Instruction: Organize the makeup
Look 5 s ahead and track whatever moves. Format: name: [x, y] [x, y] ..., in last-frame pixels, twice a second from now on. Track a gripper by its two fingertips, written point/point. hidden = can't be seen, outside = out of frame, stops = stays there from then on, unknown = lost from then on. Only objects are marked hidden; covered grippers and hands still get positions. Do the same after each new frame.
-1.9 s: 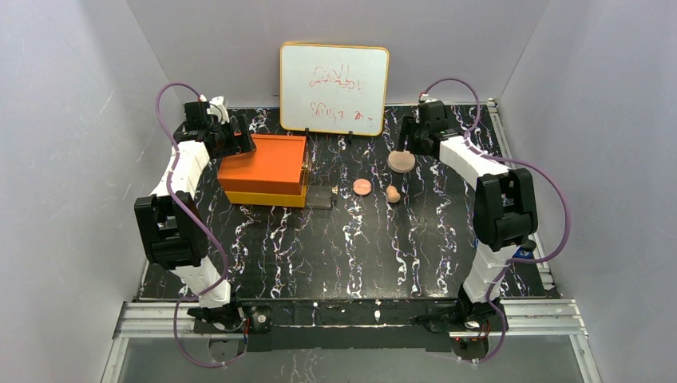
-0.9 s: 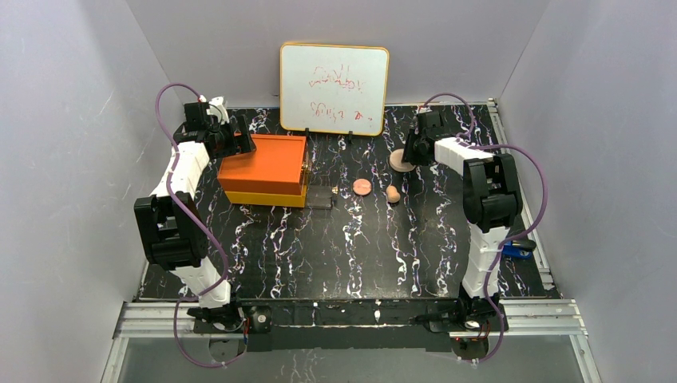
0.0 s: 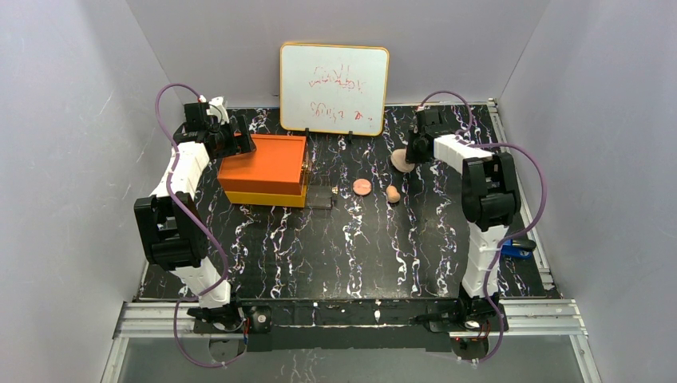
large round beige powder puff: [403, 160] [385, 145] [334, 168] [316, 183] [319, 179] [322, 172] [320, 176] [317, 179] [318, 179] [318, 180] hidden
robot's right gripper: [408, 161]/[408, 161] [397, 144]/[397, 144] [341, 166]/[341, 166] [318, 184]/[318, 184] [320, 181]/[320, 181] [329, 171]/[329, 171] [325, 176]/[325, 176] [318, 188]/[318, 188] [320, 182]/[327, 177] [322, 165]/[332, 158] [313, 188]/[322, 182]

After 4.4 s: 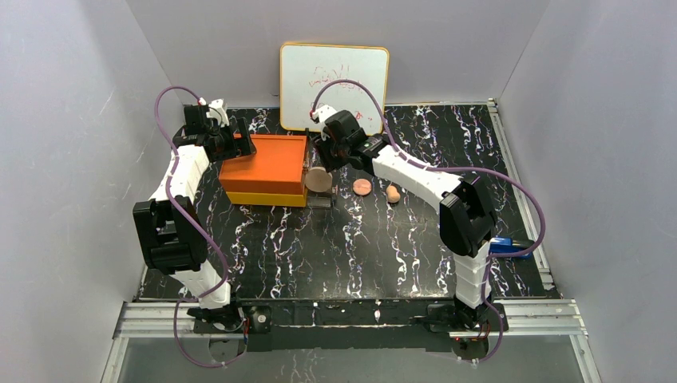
orange and yellow organizer box: [264, 169] [267, 169] [270, 170] [273, 170] [275, 170] [278, 170] [281, 170] [283, 170] [286, 171] [289, 171] [292, 171]
clear drawer: [319, 190] [322, 190] [325, 189] [328, 189] [331, 188] [333, 188] [336, 187] [339, 186] [342, 186] [345, 185] [347, 185]
robot's right gripper: [322, 164]/[332, 157] [313, 187]/[322, 181] [315, 192]/[328, 183] [332, 189]/[346, 181] [333, 188]/[348, 180] [333, 186]/[349, 178] [333, 185]/[350, 177] [338, 180]/[355, 172] [342, 177]/[361, 169] [352, 174]/[372, 166] [362, 173]/[382, 166]

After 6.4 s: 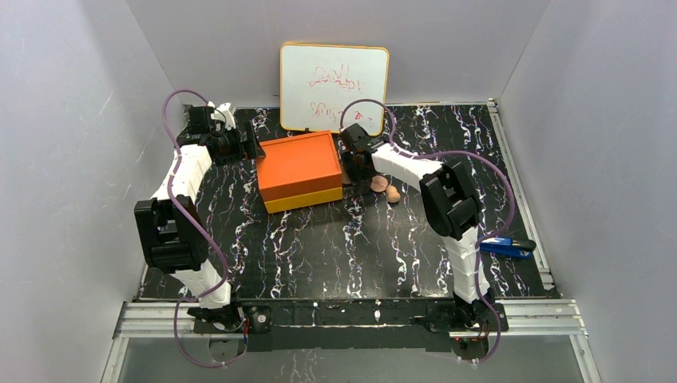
small round pink puff: [379, 183] [381, 183] [383, 183] [385, 182] [387, 182] [389, 182] [391, 182] [393, 181] stops
peach makeup sponge: [392, 194] [395, 194] [397, 194] [400, 194] [402, 194] [405, 194] [407, 194] [410, 194] stops
robot's right gripper: [360, 181]/[379, 172] [382, 178]/[402, 171] [380, 178]/[400, 171] [375, 152]/[397, 145] [366, 154]/[383, 149] [362, 156]/[375, 151] [363, 163]/[375, 158] [367, 162]/[367, 162] [366, 154]/[366, 154] [361, 153]/[369, 150] [374, 173]/[382, 169]

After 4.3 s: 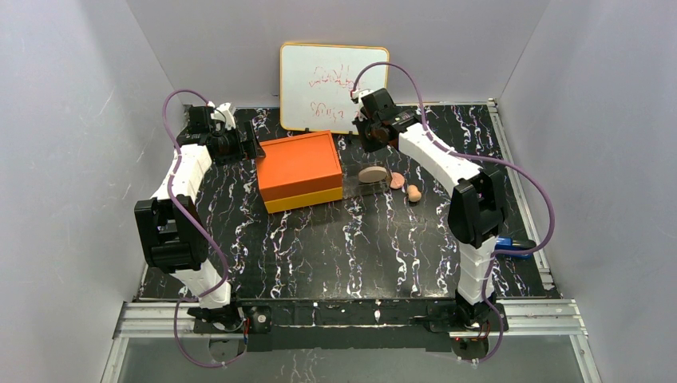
robot's right gripper: [364, 148]/[365, 148] [367, 165]/[376, 162] [375, 178]/[389, 172] [371, 190]/[389, 174] [369, 188]/[382, 174] [368, 181]/[377, 171] [369, 182]/[376, 174] [371, 181]/[374, 177] [372, 177]/[372, 177] [374, 165]/[374, 165] [373, 156]/[373, 156]

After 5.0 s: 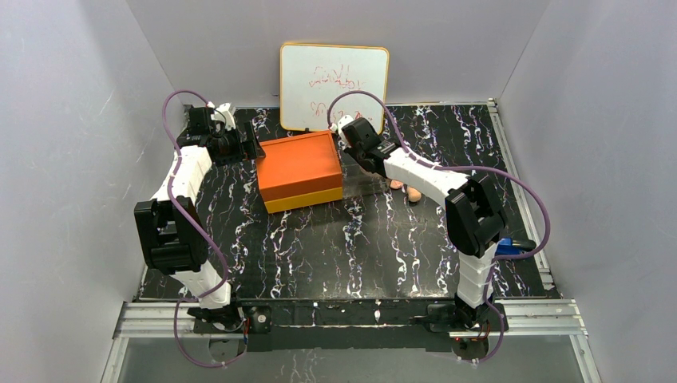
small round pink puff: [397, 181] [397, 181] [397, 181] [397, 181] [397, 181] [397, 181] [397, 180] [397, 177] [380, 158] [361, 156] hidden
robot's right gripper: [373, 156]/[373, 156] [367, 157]/[367, 157] [365, 170]/[365, 170] [362, 182]/[373, 171] [369, 149]/[387, 140] [406, 176]/[417, 176] [397, 182]/[404, 182] [401, 179]/[401, 179] [414, 155]/[414, 155] [365, 157]/[365, 157] [359, 177]/[361, 176]

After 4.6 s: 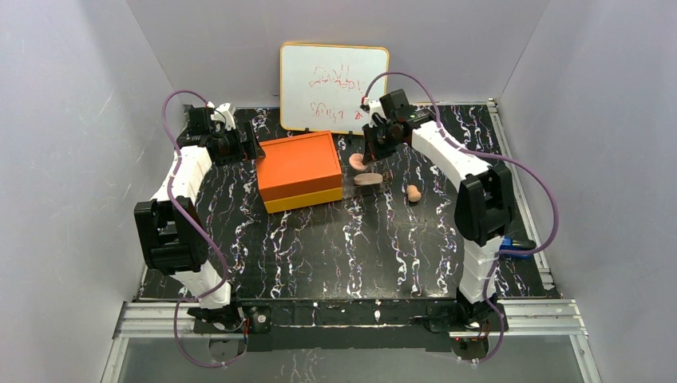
small round pink puff: [358, 162] hidden hidden [343, 185] stops
peach makeup sponge: [414, 194] [414, 194] [414, 194] [414, 194] [414, 194] [414, 187] [404, 163] [354, 157] [349, 173] [350, 177] hidden
robot's right gripper: [364, 162]/[364, 162] [355, 179]/[362, 177] [359, 167]/[373, 162] [407, 178]/[422, 178] [410, 192]/[422, 191] [417, 194]/[417, 194] [413, 159]/[413, 159] [352, 166]/[352, 166] [348, 176]/[348, 176] [354, 182]/[354, 181] [350, 175]/[362, 171]

